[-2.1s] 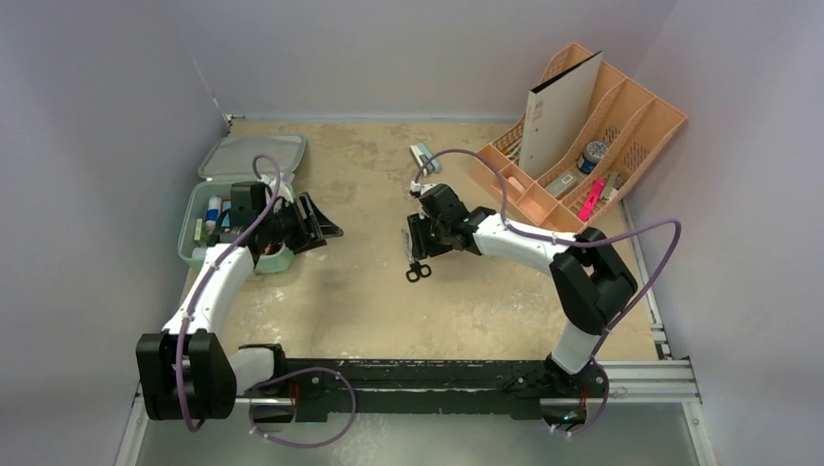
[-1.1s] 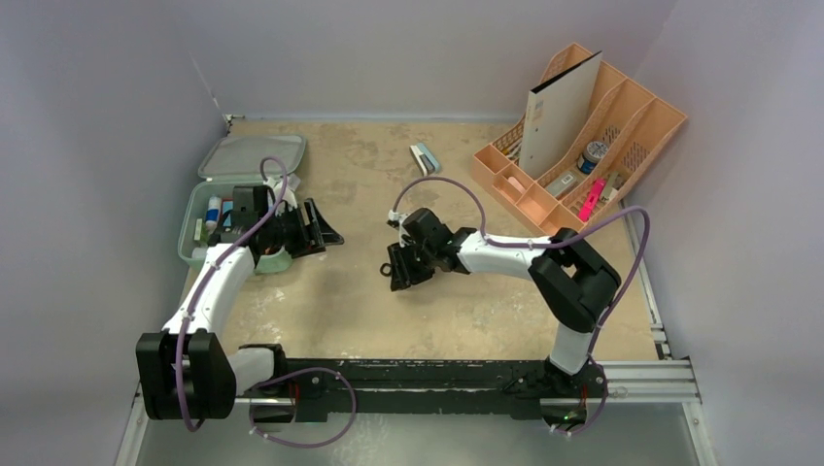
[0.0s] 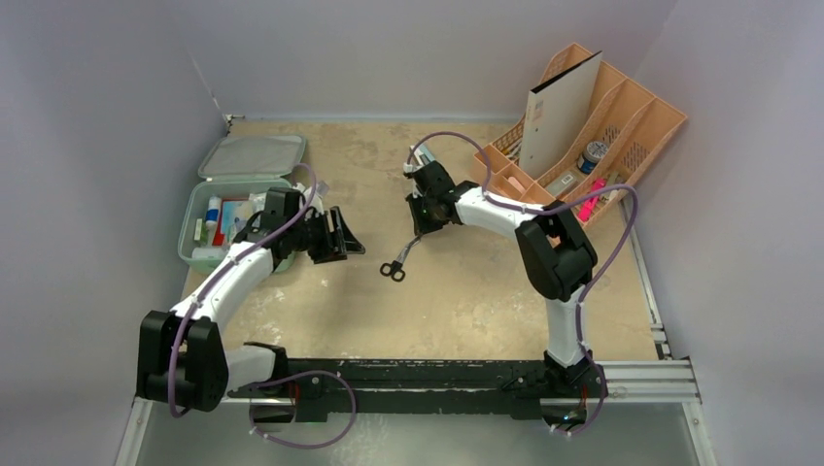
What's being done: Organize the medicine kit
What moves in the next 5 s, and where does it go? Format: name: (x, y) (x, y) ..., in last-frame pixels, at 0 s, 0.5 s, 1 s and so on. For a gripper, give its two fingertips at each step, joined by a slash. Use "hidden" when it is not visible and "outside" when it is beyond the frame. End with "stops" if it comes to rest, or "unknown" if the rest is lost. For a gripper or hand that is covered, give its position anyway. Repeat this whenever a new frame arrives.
black-handled scissors: (400, 260) (402, 260) (400, 260) (400, 260) hidden hidden hidden (400, 260) (401, 259) (401, 251) (384, 222)
robot's left gripper: (348, 255)/(364, 249) (351, 255)/(366, 249) (369, 265)/(385, 261) (385, 269)/(400, 271) (402, 269)/(413, 276) (403, 265)/(409, 272) (405, 270)/(410, 275) (404, 270)/(407, 273) (399, 269)/(401, 271) (394, 258)/(396, 260) (375, 238)/(378, 240)
robot's right gripper: (416, 233)/(419, 232) (416, 232)/(418, 231) (417, 232)/(418, 231) (416, 232)/(418, 232) (417, 232)/(418, 231) (416, 232)/(418, 231) (417, 231)/(418, 231) (417, 231)/(418, 231) (418, 230)/(429, 228) (419, 202)/(455, 195) (436, 185)/(474, 181)

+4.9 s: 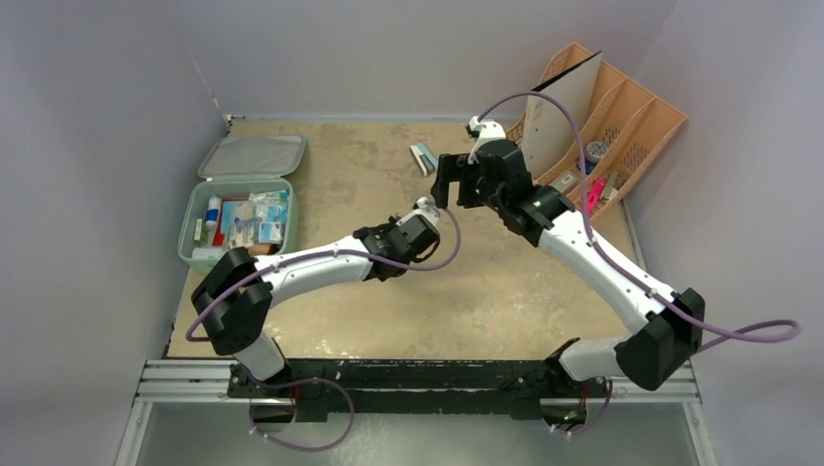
black-handled scissors: (391, 229) (338, 177) (275, 182) (250, 182) (248, 186) (251, 191) hidden hidden hidden hidden hidden
mint green medicine case: (242, 206) (242, 206) (242, 206) (242, 206) (242, 206) (242, 206) (242, 206) (242, 206) (243, 206) (248, 206) (305, 210)
robot's left gripper: (380, 243)/(382, 245) (333, 197)/(336, 199) (264, 204)/(267, 205) (234, 207)/(236, 208) (234, 214)/(237, 214) (238, 225)/(240, 226) (234, 219)/(247, 221) (269, 212)/(284, 212) (289, 218)/(303, 218) (297, 219)/(300, 219) (359, 228)/(362, 228)
robot's right gripper: (433, 190)/(470, 185) (439, 201)/(476, 196) (431, 219)/(465, 214) (426, 223)/(457, 217) (426, 224)/(458, 218) (425, 224)/(457, 218) (425, 223)/(456, 217) (425, 224)/(456, 218) (426, 223)/(458, 217) (426, 224)/(458, 218) (431, 228)/(464, 223)

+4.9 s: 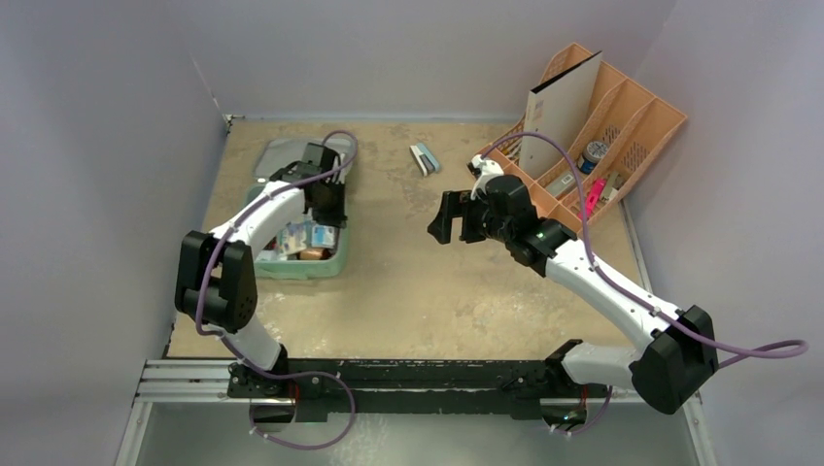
mint green medicine case: (297, 210) (333, 213) (342, 214) (341, 214) (341, 214) (340, 210) (339, 198) (336, 187) (334, 211) (335, 228) (336, 233)
robot's left gripper: (343, 225)/(346, 225) (389, 231)/(396, 229) (322, 182)/(345, 173) (274, 228)/(300, 211) (269, 255)/(289, 236) (276, 253)/(293, 236) (280, 253)/(292, 241) (276, 239)/(289, 227) (254, 206)/(269, 189) (230, 168)/(248, 151) (262, 226)/(280, 211)
robot's right gripper: (429, 228)/(462, 222) (425, 220)/(457, 218) (386, 191)/(412, 200) (369, 177)/(393, 191) (378, 171)/(396, 189) (372, 159)/(386, 176) (371, 150)/(381, 157) (370, 159)/(377, 159) (371, 154)/(371, 148) (380, 164)/(377, 160) (385, 180)/(399, 185)

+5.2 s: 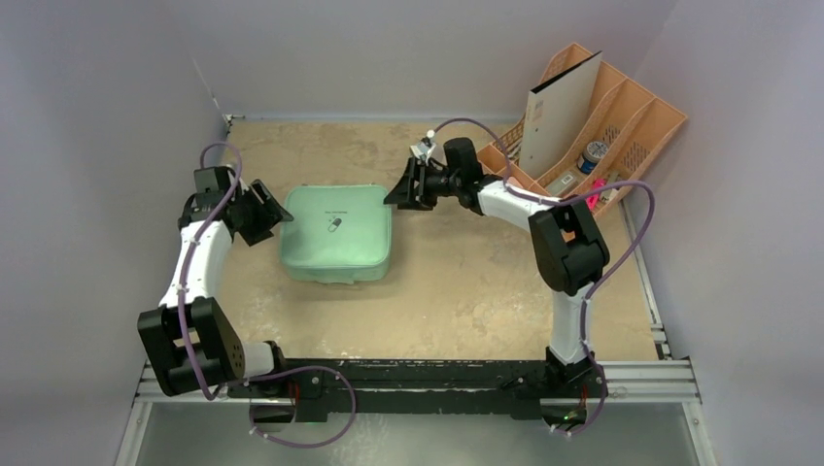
mint green medicine case: (336, 233) (335, 232) (332, 226) (330, 221) (329, 221) (355, 220) (372, 225) (380, 228) (371, 226) (363, 222) (360, 219)
robot's left gripper: (273, 231)/(291, 216) (286, 236)/(301, 222) (267, 239)/(287, 223) (280, 239)/(295, 225) (295, 251)/(305, 239) (332, 252)/(336, 248) (345, 258)/(357, 247) (320, 203)/(338, 196) (316, 201)/(332, 195) (311, 211)/(326, 205) (289, 201)/(308, 190)
robot's right gripper: (384, 201)/(397, 206) (380, 211)/(389, 213) (374, 197)/(379, 198) (364, 183)/(371, 184) (372, 164)/(393, 165) (401, 202)/(422, 203) (414, 217)/(438, 228) (416, 224)/(435, 241) (406, 227)/(422, 239) (403, 218)/(418, 225) (401, 198)/(416, 202)

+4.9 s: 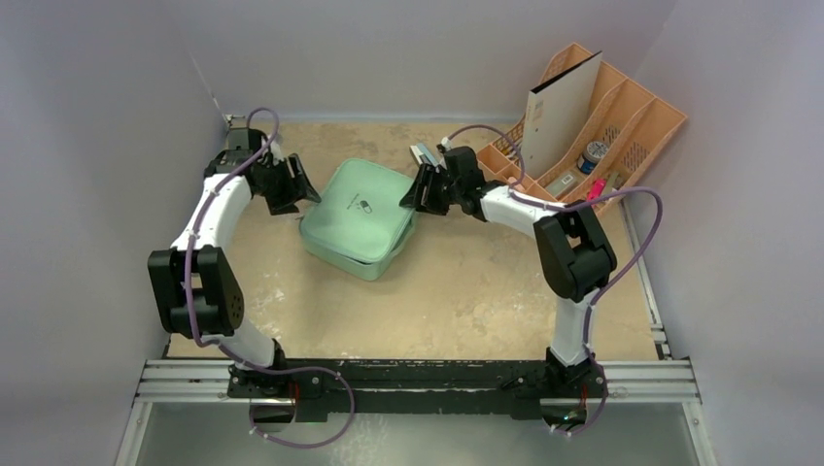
robot's left gripper: (300, 208)/(319, 198) (263, 194)/(275, 182) (286, 229)/(292, 220) (305, 252)/(310, 243) (312, 248)/(317, 238) (316, 248)/(325, 235) (301, 230)/(315, 218) (316, 236)/(325, 228) (339, 250)/(349, 242) (336, 263)/(352, 255) (333, 257)/(348, 253)
robot's right gripper: (402, 202)/(417, 207) (400, 194)/(417, 196) (394, 186)/(409, 188) (385, 171)/(402, 174) (390, 168)/(413, 170) (400, 192)/(431, 197) (391, 218)/(415, 221) (380, 209)/(398, 208) (383, 191)/(400, 190) stops

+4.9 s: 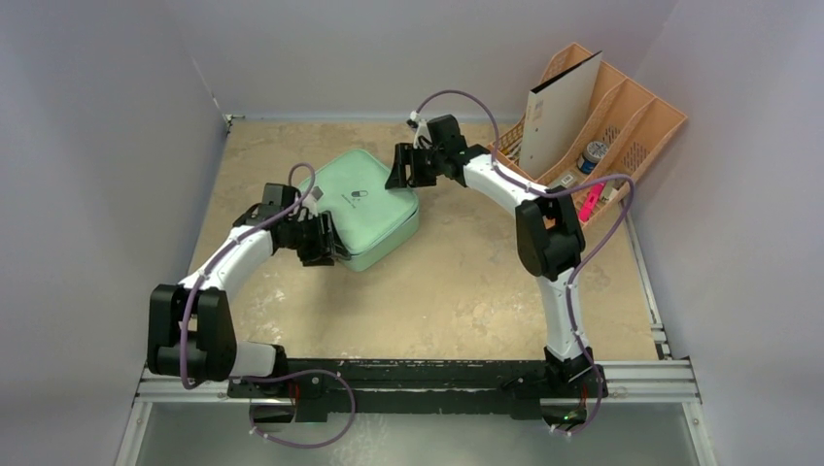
mint green medicine case: (360, 209) (360, 209) (359, 209) (359, 209) (363, 213) (366, 220) (367, 212) (367, 207) (365, 203) (362, 197) (360, 190)
robot's left gripper: (336, 261)/(350, 256) (332, 237)/(348, 246) (334, 251)/(348, 262) (341, 256)/(350, 264) (348, 258)/(350, 259) (360, 269)/(362, 271) (350, 257)/(352, 258) (340, 247)/(341, 247) (341, 247)/(342, 247) (340, 245)/(342, 245) (343, 237)/(345, 237)
robot's right gripper: (387, 187)/(405, 185) (389, 193)/(408, 193) (389, 188)/(408, 188) (392, 195)/(411, 194) (400, 206)/(416, 208) (409, 202)/(420, 206) (405, 205)/(431, 205) (405, 225)/(418, 192) (379, 250)/(376, 215) (359, 236)/(358, 220) (351, 230)/(353, 215)

